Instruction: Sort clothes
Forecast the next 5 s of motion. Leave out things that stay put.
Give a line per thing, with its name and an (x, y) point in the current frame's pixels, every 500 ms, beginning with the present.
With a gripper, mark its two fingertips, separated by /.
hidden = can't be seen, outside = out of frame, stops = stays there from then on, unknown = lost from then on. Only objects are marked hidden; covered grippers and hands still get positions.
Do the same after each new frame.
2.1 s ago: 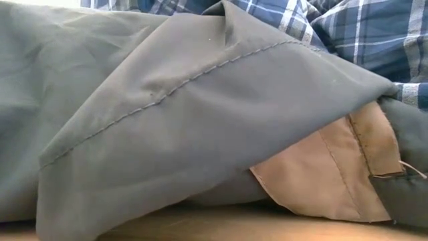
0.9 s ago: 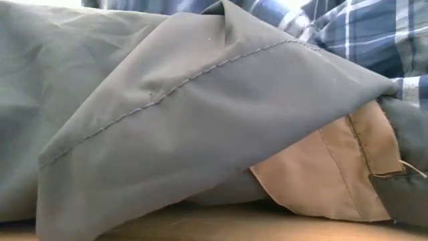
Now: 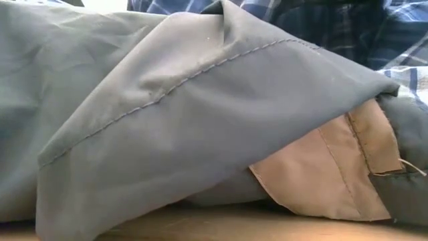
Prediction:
blue plaid shirt: (314, 44) (314, 44) (313, 44) (313, 44) (313, 44) (313, 44) (310, 42) (308, 40) (308, 40) (305, 41) (302, 43)

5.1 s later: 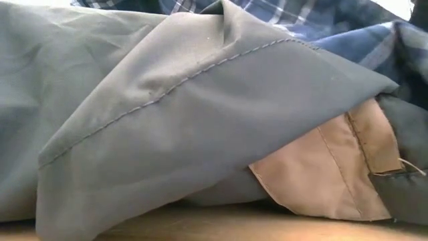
blue plaid shirt: (301, 44) (306, 41) (300, 39) (288, 36) (274, 33) (281, 37) (287, 40) (293, 43) (294, 62) (294, 70) (294, 70)
left gripper: outside outside outside outside outside outside outside outside (140, 37)/(160, 40) (140, 39)/(171, 42) (150, 44)/(187, 46)
right gripper: outside outside outside outside outside outside outside outside (398, 50)/(409, 48) (398, 70)/(417, 69) (402, 88)/(424, 88)

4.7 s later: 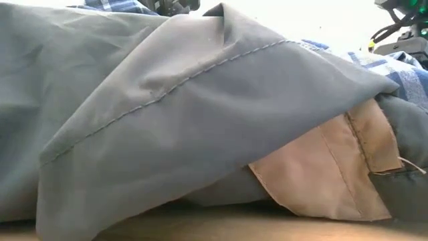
blue plaid shirt: (294, 70) (294, 70) (294, 70) (304, 68) (313, 60) (322, 52) (328, 47) stops
left gripper: (140, 40)/(177, 44) (157, 47)/(194, 47) (174, 50)/(207, 50) outside outside outside (86, 38)/(114, 38) (74, 47)/(110, 47) (79, 50)/(116, 50) stops
right gripper: (398, 84)/(423, 84) (405, 90)/(425, 90) (408, 90)/(425, 90) outside outside outside outside outside outside outside outside

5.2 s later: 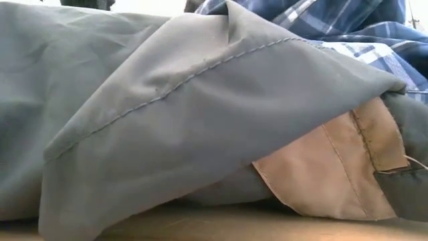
blue plaid shirt: (328, 47) (325, 53) (322, 59) (334, 80) (334, 80) (334, 80) (331, 79) (328, 77) (325, 75) (321, 74) (321, 77)
grey-green jacket with tan trim: (201, 120) (201, 120) (201, 120) (201, 120) (201, 120) (201, 120) (201, 120) (201, 120) (201, 120) (201, 120) (181, 116)
left gripper: (77, 47)/(114, 47) (68, 44)/(105, 44) (59, 41)/(95, 41) (90, 50)/(127, 50) (117, 54)/(150, 54) (127, 54)/(147, 54) (130, 43)/(146, 43) (133, 32)/(144, 32) (158, 33)/(168, 33) (187, 37)/(197, 37) (187, 57)/(197, 57)
right gripper: outside outside (257, 47)/(271, 47) (311, 77)/(348, 77) (318, 84)/(354, 84) (321, 87)/(351, 87) (323, 86)/(347, 86) (324, 84)/(342, 84) (335, 84)/(350, 84) (348, 84)/(361, 84) (328, 97)/(341, 97)

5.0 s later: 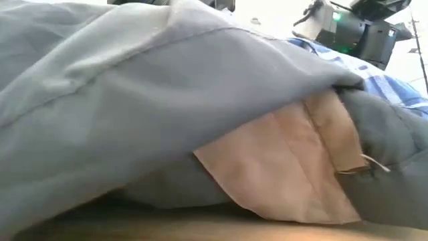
blue plaid shirt: (321, 77) (321, 80) (335, 54) (328, 37) (307, 26) (285, 16) (271, 11) (258, 8) (245, 5) hidden hidden
grey-green jacket with tan trim: (181, 116) (191, 118) stops
left gripper: (187, 57)/(197, 57) (187, 67)/(197, 67) (235, 36)/(245, 36) outside outside outside outside outside outside outside outside
right gripper: (328, 97)/(341, 97) (328, 100)/(341, 100) (354, 65)/(365, 65) outside outside outside outside outside outside outside outside

